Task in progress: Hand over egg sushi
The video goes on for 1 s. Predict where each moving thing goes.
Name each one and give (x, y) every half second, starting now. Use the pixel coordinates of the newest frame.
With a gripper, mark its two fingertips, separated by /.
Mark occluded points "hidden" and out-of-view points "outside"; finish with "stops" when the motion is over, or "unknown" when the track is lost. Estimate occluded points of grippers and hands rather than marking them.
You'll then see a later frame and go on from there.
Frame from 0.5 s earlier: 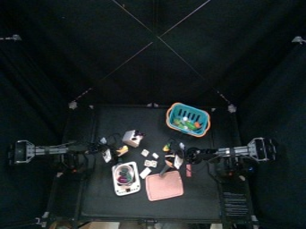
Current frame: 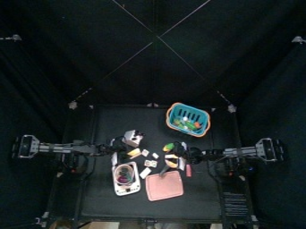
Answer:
egg sushi: (134, 153) (151, 157) (160, 163)
robot's left gripper: (132, 152)/(132, 159) (146, 157)/(145, 165) (156, 161)/(155, 169)

